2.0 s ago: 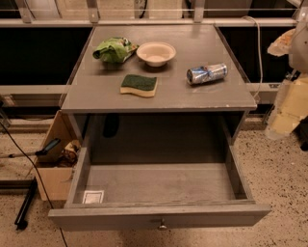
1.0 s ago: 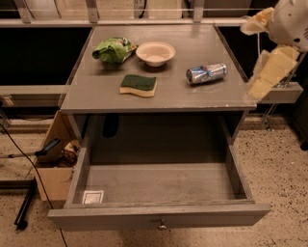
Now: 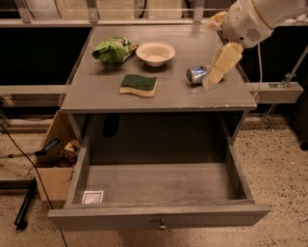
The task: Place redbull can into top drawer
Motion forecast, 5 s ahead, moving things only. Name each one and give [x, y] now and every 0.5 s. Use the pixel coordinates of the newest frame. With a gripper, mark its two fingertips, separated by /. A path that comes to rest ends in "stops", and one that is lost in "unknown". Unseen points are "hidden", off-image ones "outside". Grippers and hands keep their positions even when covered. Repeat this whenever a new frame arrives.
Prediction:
robot gripper: [207, 85]/[203, 26] [204, 81]/[202, 23] [211, 79]/[209, 21] [215, 80]/[213, 24] [229, 79]/[228, 24] [245, 82]/[245, 27] [252, 87]/[253, 32] [248, 83]/[250, 33] [245, 83]/[247, 34] [238, 85]/[238, 40] [233, 85]/[233, 41]

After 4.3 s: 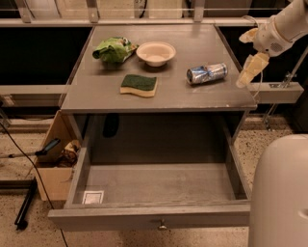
silver and blue Red Bull can: [207, 74] [207, 74] [207, 74] [207, 74] [207, 74] [206, 74] [205, 73] [205, 73] [207, 69] [212, 64] [228, 57]
robot gripper: [240, 85]/[240, 39] [235, 85]/[235, 41] [229, 87]/[229, 44] [222, 89]/[223, 48] [218, 89]/[218, 54] [214, 85]/[215, 61] [213, 81]/[215, 63] [212, 81]/[214, 63] [214, 78]/[217, 60] [219, 73]/[221, 56] [235, 68]/[237, 49]

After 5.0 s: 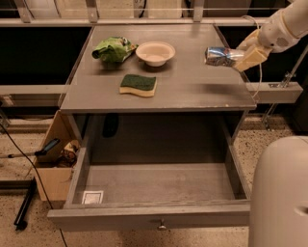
silver and blue Red Bull can: [228, 57] [253, 36] [283, 29] [277, 27] [262, 40] [246, 68] [236, 95] [223, 112] [207, 127] [191, 146] [176, 165]
robot gripper: [235, 68]/[237, 49] [260, 51]/[266, 28] [291, 50]/[299, 21] [283, 48]/[294, 19] [267, 61]/[280, 32] [251, 89]/[263, 61] [240, 116]/[252, 88] [228, 130]/[239, 105] [213, 144]/[221, 121] [198, 161]/[204, 139] [182, 178]/[188, 157]

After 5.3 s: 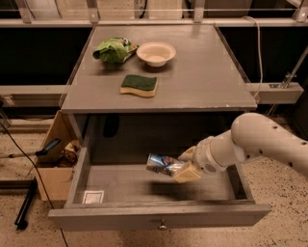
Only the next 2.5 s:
robot gripper: [174, 178]/[179, 158] [169, 177]/[175, 159] stops

